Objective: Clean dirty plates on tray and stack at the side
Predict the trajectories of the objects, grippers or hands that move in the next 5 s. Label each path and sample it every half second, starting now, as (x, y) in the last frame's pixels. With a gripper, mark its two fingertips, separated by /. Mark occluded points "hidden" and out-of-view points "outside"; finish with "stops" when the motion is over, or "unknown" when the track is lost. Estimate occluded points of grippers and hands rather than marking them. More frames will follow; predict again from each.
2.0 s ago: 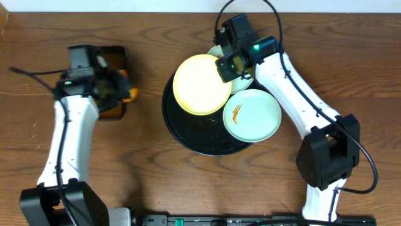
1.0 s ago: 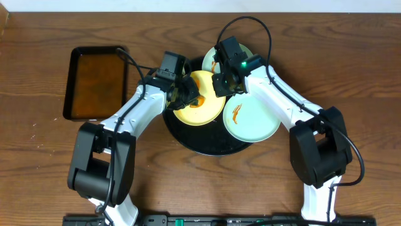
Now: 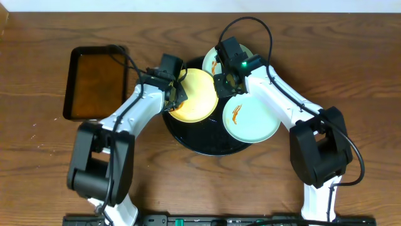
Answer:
yellow plate: (192, 95) (192, 95) (194, 100) (194, 100) (194, 100) (183, 99) (176, 98) (174, 98) (174, 98) (173, 106) (182, 98)
orange sponge: (178, 97) (185, 92) (190, 106) (179, 100) (195, 103) (176, 103) hidden hidden hidden hidden hidden
robot's left gripper: (171, 98)/(172, 98) (184, 97)/(185, 96) (184, 108)/(185, 107) (165, 101)/(166, 100) (192, 103)/(193, 102) (170, 110)/(171, 109) (151, 89)/(152, 89) (136, 87)/(137, 87) (113, 98)/(115, 97) stops
robot's right gripper: (224, 88)/(224, 88) (224, 87)/(224, 87) (224, 87)/(224, 87) (223, 87)/(223, 87) (223, 87)/(223, 87) (224, 88)/(224, 88) (217, 91)/(222, 90) (202, 88)/(218, 85) (194, 95)/(208, 91) (197, 99)/(197, 99) (206, 86)/(206, 86)

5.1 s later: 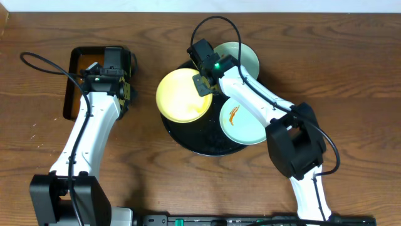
yellow plate: (184, 95) (203, 77) (214, 66) (212, 62) (224, 60) (272, 58) (287, 69) stops
pale green plate: (232, 68) (232, 68) (232, 68) (232, 68) (232, 68) (228, 70) (213, 77) (209, 81) (207, 81) (201, 84) (199, 85)
robot's left gripper: (113, 100)/(114, 99) (113, 100)/(114, 99) (113, 100)/(114, 99) (113, 100)/(114, 99) (113, 100)/(114, 99) (113, 99)/(114, 98) (113, 97)/(114, 97) (113, 97)/(114, 97) (114, 97)/(116, 96) (115, 97)/(116, 96) (129, 92)/(130, 91)
robot's right gripper: (210, 83)/(210, 83) (225, 55)/(225, 55) (223, 46)/(223, 46) (212, 43)/(212, 43) (229, 42)/(229, 42) (301, 40)/(301, 40) (323, 49)/(328, 50) (252, 44)/(280, 44) (221, 72)/(238, 74) (222, 78)/(226, 78) (223, 78)/(223, 78)

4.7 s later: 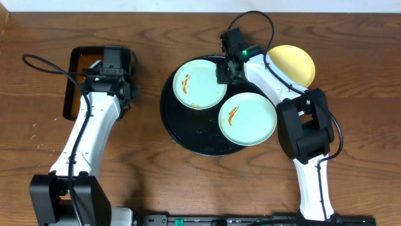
orange sponge: hidden (147, 92) (148, 92) (148, 92) (161, 90) (180, 87) (196, 84) (181, 90) (186, 89) (191, 88) (176, 91)
robot's left gripper: (118, 97)/(119, 96) (139, 89)/(141, 88) (143, 88)/(145, 87) (143, 88)/(145, 87) (166, 89)/(167, 89) (193, 82)/(194, 81) (195, 85)/(195, 85) (173, 90)/(174, 90) (181, 81)/(182, 80) (184, 90)/(185, 89) (173, 79)/(174, 78)
robot's right gripper: (225, 77)/(225, 77) (219, 78)/(227, 76) (216, 88)/(227, 89) (223, 87)/(223, 87) (222, 83)/(222, 83) (222, 83)/(222, 83) (222, 83)/(222, 83) (222, 84)/(222, 84) stops

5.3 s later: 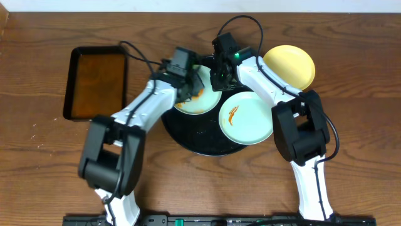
pale green plate: (195, 89) (195, 90) (195, 91) (195, 91) (195, 91) (195, 90) (196, 90) (197, 88) (220, 66) (223, 71) (224, 69)
pale green plate: (247, 118) (247, 118) (247, 118) (247, 118) (247, 118) (247, 119) (247, 119) (246, 120) (244, 122) (241, 129) (240, 129)
orange sponge: (195, 87) (189, 100) (177, 92) (190, 93) (182, 89) (168, 85) hidden hidden hidden hidden hidden
robot's left gripper: (194, 89)/(195, 89) (182, 105)/(183, 105) (163, 88)/(164, 87) (186, 92)/(187, 92) (172, 92)/(173, 91) (154, 75)/(155, 74) (153, 77)/(154, 77) stops
robot's right gripper: (220, 85)/(220, 85) (220, 86)/(220, 86) (220, 86)/(220, 86) (220, 86)/(220, 86) (221, 86)/(221, 86) (217, 86)/(228, 85) (215, 84)/(230, 82) (223, 83)/(223, 83) (239, 50)/(239, 50) (236, 45)/(238, 44) (243, 56)/(264, 53)

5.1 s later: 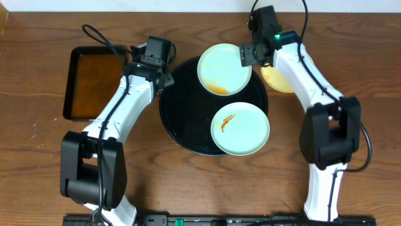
pale green plate: (224, 69) (224, 69) (224, 69) (224, 68) (223, 66) (230, 52) (229, 51) (230, 49) (231, 51) (270, 59) (306, 54)
robot's right gripper: (244, 56)/(265, 53) (245, 56)/(260, 54) (238, 60)/(248, 57) (240, 60)/(241, 59) (243, 55)/(243, 55) (254, 32)/(254, 32) (244, 35)/(244, 35) (238, 28)/(238, 28) (237, 31)/(237, 31) (294, 45)/(294, 45) (341, 53)/(341, 53)

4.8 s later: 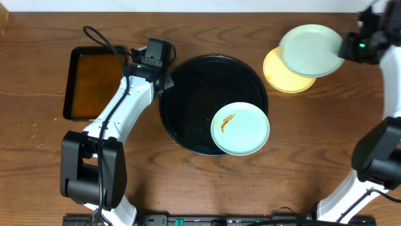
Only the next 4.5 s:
pale green plate: (312, 51) (298, 60) (290, 68) stops
pale green plate: (240, 129) (240, 129) (240, 129) (240, 129) (240, 129) (240, 129) (240, 129) (238, 124) (232, 113) (225, 102)
robot's right gripper: (344, 49)/(344, 49) (322, 58)/(329, 61) (293, 73)/(311, 81) (255, 100)/(279, 111) (257, 110)/(286, 122) (246, 130)/(273, 143) (245, 138)/(269, 154) (244, 136)/(262, 151) (249, 140)/(255, 144) (248, 123)/(248, 123)

